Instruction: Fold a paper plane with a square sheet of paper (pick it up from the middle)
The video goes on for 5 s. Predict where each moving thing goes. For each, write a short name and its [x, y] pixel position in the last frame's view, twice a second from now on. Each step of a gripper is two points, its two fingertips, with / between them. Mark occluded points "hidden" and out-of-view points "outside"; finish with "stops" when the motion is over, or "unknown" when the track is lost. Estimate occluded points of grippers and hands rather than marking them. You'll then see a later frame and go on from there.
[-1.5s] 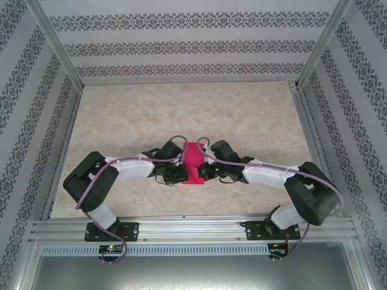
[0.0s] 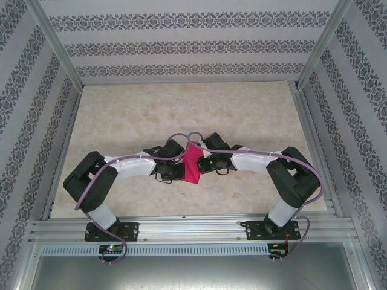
robot's left gripper: [181, 177]/[183, 177] [181, 177]/[183, 177] [181, 177]/[182, 177] [181, 177]/[182, 177] [181, 177]/[182, 177] [181, 177]/[182, 177] [181, 177]/[183, 177] [180, 162]/[181, 162] [191, 158]/[191, 158] stops
robot's right gripper: [199, 167]/[200, 166] [200, 167]/[201, 167] [200, 166]/[201, 166] [200, 166]/[201, 166] [200, 166]/[201, 166] [200, 167]/[202, 166] [200, 167]/[202, 166] [200, 167]/[201, 166] [200, 166]/[201, 166] [199, 166]/[200, 165] [198, 160]/[205, 159]

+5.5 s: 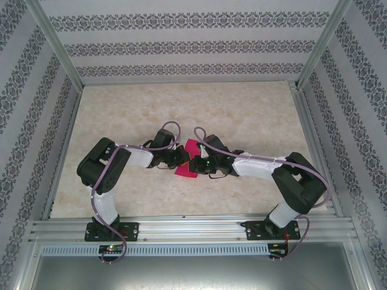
robot's right gripper: [189, 168]/[191, 168] [189, 172]/[191, 172] [191, 177]/[193, 177] [193, 179]/[195, 179] [194, 182]/[197, 182] [199, 184]/[202, 185] [188, 175]/[189, 176] [192, 182]/[193, 183] [196, 182]/[198, 183] [193, 177]/[194, 178] [193, 178]/[194, 178]

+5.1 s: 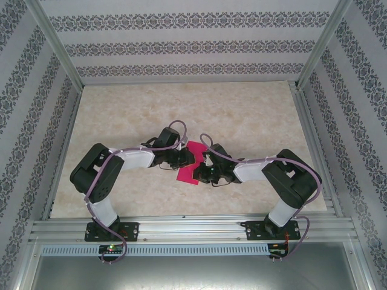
robot's left gripper: [194, 163]/[195, 162] [192, 165]/[193, 165] [186, 160]/[186, 159] [180, 155]/[181, 154] [187, 158]/[188, 158] [187, 161]/[188, 161] stops
robot's right gripper: [193, 178]/[194, 178] [194, 178]/[194, 178] [194, 178]/[194, 178] [194, 177]/[194, 178] [194, 178]/[194, 178] [192, 175]/[193, 175] [187, 171]/[187, 171] [190, 175]/[191, 176] [197, 184]/[198, 185] [195, 176]/[196, 176] [194, 179]/[195, 179]

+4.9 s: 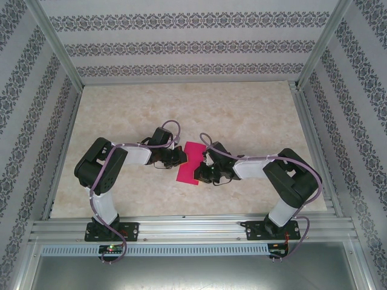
robot's left gripper: [187, 161]/[188, 161] [188, 161]/[189, 160] [190, 171]/[191, 171] [183, 163]/[184, 163] [177, 157]/[179, 156] [187, 165]/[189, 164] [189, 163]/[191, 162] [188, 165]/[190, 164] [188, 165]/[190, 164] [188, 165]/[190, 164] [184, 159]/[186, 159]
robot's right gripper: [194, 178]/[195, 179] [194, 179]/[195, 179] [195, 179]/[195, 179] [195, 179]/[195, 179] [196, 179]/[197, 180] [200, 172]/[206, 173] [203, 173]/[209, 175] [203, 173]/[208, 174] [200, 170]/[204, 172] [199, 171]/[203, 173] [198, 170]/[200, 171]

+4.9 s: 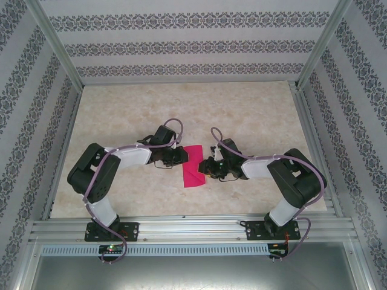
red paper sheet: [193, 166] [203, 159] [223, 148] [217, 159] [208, 167] [205, 167] [202, 165] [201, 164] stops
robot's left gripper: [186, 161]/[188, 160] [172, 149]/[175, 148] [147, 149]/[154, 146] [122, 156]/[131, 150] [119, 160]/[130, 155] [153, 160]/[163, 158] [175, 152]/[180, 151] [196, 148]/[199, 147] [190, 156]/[193, 156] [190, 159]/[197, 160] [198, 178]/[205, 189]
robot's right gripper: [198, 170]/[201, 172] [203, 162]/[204, 163] [233, 155]/[234, 154] [217, 165]/[220, 164] [187, 164]/[198, 164] [198, 169]/[201, 170] [193, 165]/[197, 166] [210, 170]/[218, 172] [207, 171]/[214, 174] [204, 162]/[209, 165] [204, 161]/[206, 162]

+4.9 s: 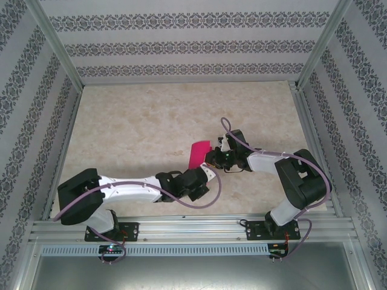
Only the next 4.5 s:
robot's left gripper: [198, 177]/[205, 187] [196, 176]/[202, 189] [198, 179]/[199, 182] [201, 180]/[202, 180] [203, 180]/[203, 180] [203, 179]/[204, 179] [199, 174]/[200, 174] [198, 173]/[198, 173] stops
robot's right gripper: [204, 161]/[206, 162] [204, 161]/[206, 162] [204, 162]/[207, 164] [209, 163]/[214, 166] [219, 154]/[222, 155] [206, 153]/[207, 154] [206, 155]/[207, 156] stops

